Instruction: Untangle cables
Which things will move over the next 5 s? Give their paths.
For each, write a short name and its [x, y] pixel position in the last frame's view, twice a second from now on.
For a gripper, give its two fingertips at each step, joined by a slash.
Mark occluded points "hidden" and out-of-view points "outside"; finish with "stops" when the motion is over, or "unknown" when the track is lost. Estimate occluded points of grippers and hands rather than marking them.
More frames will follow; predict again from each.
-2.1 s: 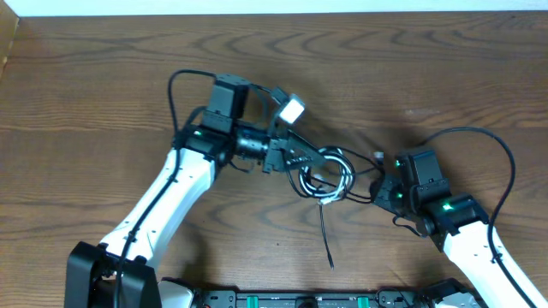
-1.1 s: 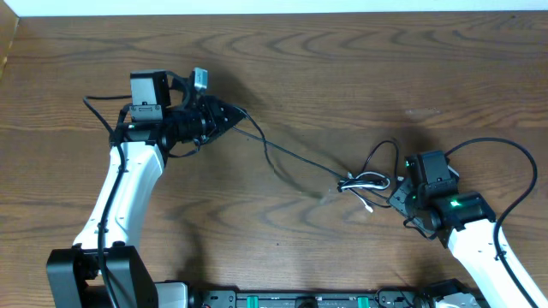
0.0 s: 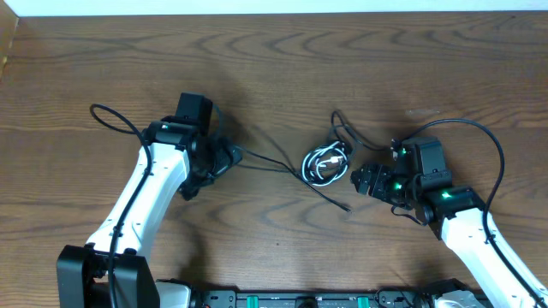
black cable: [312, 161] [319, 157] [321, 157] [322, 157] [327, 156] [329, 153] [326, 160] [331, 162] stops
robot's left gripper: [200, 187]/[234, 162] [232, 204]/[270, 194] [273, 160]/[303, 160] [278, 160]/[303, 160] [281, 178]/[308, 172] [305, 183]/[311, 180] [295, 181]/[296, 181] [328, 169]/[329, 169] [329, 170]/[336, 169] [315, 162]/[329, 162] [315, 167]/[328, 168]
robot's right gripper: [353, 175]/[380, 186] [352, 174]/[383, 187] [353, 178]/[384, 191] [355, 179]/[385, 191] [355, 179]/[385, 192] [356, 179]/[386, 191] [355, 182]/[378, 191] [351, 180]/[367, 186] [351, 180]/[367, 189] [354, 189]/[373, 199] [356, 195]/[376, 206]

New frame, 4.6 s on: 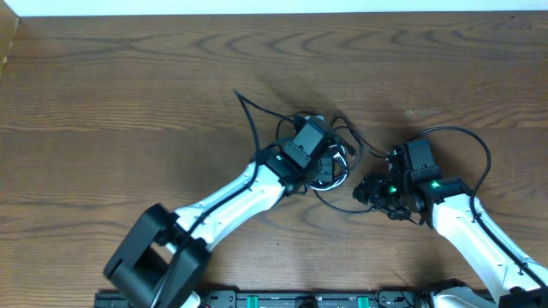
white cable: [325, 168] [325, 168] [326, 164] [326, 159] [326, 153] [327, 154] [326, 154] stops
robot's left gripper: [318, 162]/[332, 163] [316, 167]/[327, 168] [319, 174]/[329, 175] [319, 177]/[321, 177] [320, 152]/[321, 152] [325, 150]/[326, 150] [324, 152]/[326, 152] [324, 152]/[326, 152] [324, 152]/[326, 152] [318, 147]/[320, 147] [319, 148]/[320, 148]
robot's right gripper: [355, 192]/[374, 202] [356, 195]/[376, 206] [355, 195]/[376, 206] [357, 194]/[378, 206] [357, 195]/[378, 206] [339, 182]/[357, 194] [332, 175]/[345, 194] [334, 167]/[341, 186] [330, 167]/[336, 184] [351, 188]/[368, 217] [341, 169]/[350, 195]

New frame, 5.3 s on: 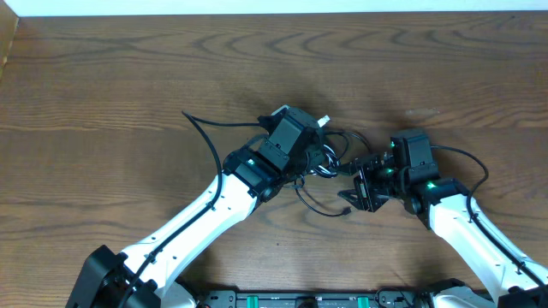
black cable: [328, 163] [330, 163] [333, 164] [336, 164] [336, 165] [336, 166] [324, 161] [317, 158] [327, 163] stops
white cable: [321, 157] [323, 157] [326, 159] [330, 161] [329, 164] [327, 165] [313, 159] [308, 156] [319, 162] stops
robot's left gripper: [318, 150]/[320, 149] [320, 151]/[321, 150] [310, 160]/[328, 148] [271, 189]/[311, 174] [302, 183]/[319, 161] [313, 176]/[314, 174] [303, 169]/[304, 168] [289, 159]/[290, 158] [303, 169]/[303, 167] [304, 169]/[304, 168] [306, 172]/[307, 171]
robot's right gripper: [333, 170]/[338, 190] [334, 163]/[336, 183] [336, 174]/[336, 174] [344, 171]/[344, 171] [342, 172]/[342, 172] [341, 174]/[341, 174] [347, 197]/[347, 197] [352, 203]/[358, 206] [315, 188]/[326, 198] [316, 180]/[326, 196] [324, 172]/[333, 190]

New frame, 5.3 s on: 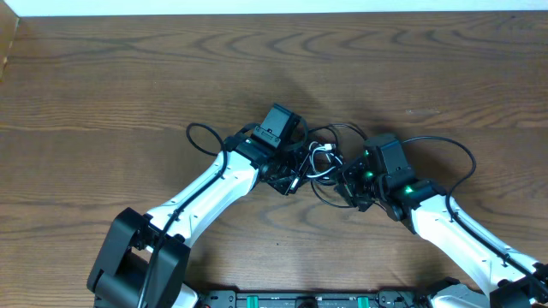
black cable: [330, 162] [334, 162] [334, 167] [333, 170] [337, 171] [340, 172] [341, 174] [342, 176] [344, 179] [347, 183] [350, 185]
white cable: [323, 161] [327, 162] [329, 170] [334, 177] [335, 178] [337, 179] [337, 181] [338, 182] [339, 183] stops
robot's left gripper: [314, 177]/[314, 175] [329, 176]/[330, 174] [321, 174]/[325, 166] [303, 172]/[314, 153] [310, 209]/[322, 194] [317, 193]/[324, 181] [311, 209]/[320, 197] [314, 208]/[324, 193] [319, 213]/[326, 200] [326, 208]/[329, 203] [325, 184]/[326, 182]
robot's right gripper: [328, 173]/[334, 185] [337, 174]/[337, 174] [350, 181]/[350, 181] [354, 184]/[354, 184] [354, 184]/[354, 184] [353, 186]/[353, 186] [354, 189]/[354, 189] [354, 189]/[354, 189] [353, 190]/[353, 190] [353, 190]/[353, 190] [366, 210]/[366, 210]

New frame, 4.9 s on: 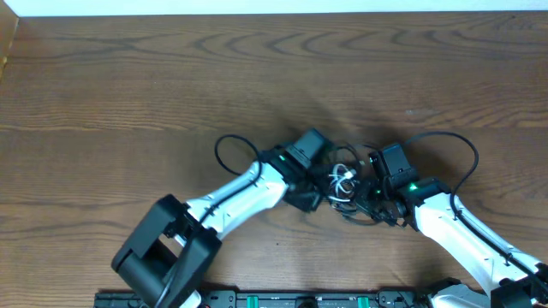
black cable: [349, 187] [352, 177] [356, 167] [328, 160] [329, 159] [330, 160] [332, 162] [338, 171] [343, 168] [345, 155] [344, 156]
white cable: [342, 183] [346, 179] [350, 175] [325, 170] [327, 170] [330, 172] [333, 178] [335, 182] [339, 168] [344, 147] [342, 146]
robot's left gripper: [325, 196]/[326, 194] [303, 150]/[304, 148] [257, 132]/[258, 128] [274, 162]/[289, 144] [285, 210]/[303, 190] [309, 207]/[322, 185] [318, 213]/[324, 199] [315, 203]/[316, 202] [327, 148]/[328, 147] [347, 114]/[348, 112] [335, 106]/[335, 104]
robot's right gripper: [359, 204]/[359, 204] [376, 205]/[376, 205] [393, 195]/[393, 195] [338, 169]/[338, 169] [345, 167]/[345, 167] [347, 170]/[347, 170] [348, 173]/[348, 173] [354, 192]/[354, 192] [361, 186]/[361, 186] [336, 169]/[336, 169] [352, 160]/[357, 161]

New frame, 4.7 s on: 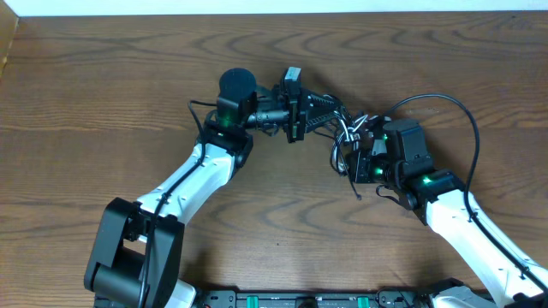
black cable: [345, 150] [342, 161] [334, 157] [337, 160] [340, 162] [339, 159] [341, 160] [346, 160] [367, 162] [372, 168] [374, 170]
white cable: [346, 140] [340, 151] [331, 149] [332, 151] [335, 151] [333, 148] [335, 145] [342, 143] [375, 145] [382, 156] [387, 163]
robot's left gripper: [340, 106]/[341, 104] [326, 112]/[326, 110] [313, 117]/[313, 115] [320, 123]/[320, 121] [322, 125]/[323, 123] [324, 125]/[325, 123] [331, 120]/[332, 118] [317, 133]/[329, 109] [326, 158]/[345, 147] [337, 174]/[363, 173] [344, 183]/[377, 187]
robot's right gripper: [351, 161]/[351, 161] [348, 175]/[365, 177] [347, 165]/[371, 155] [329, 153]/[345, 146] [329, 150]/[329, 150] [325, 149]/[330, 146] [329, 143]/[329, 143] [343, 142]/[343, 142] [376, 142]/[376, 142] [386, 145]/[386, 145] [390, 149]/[390, 149]

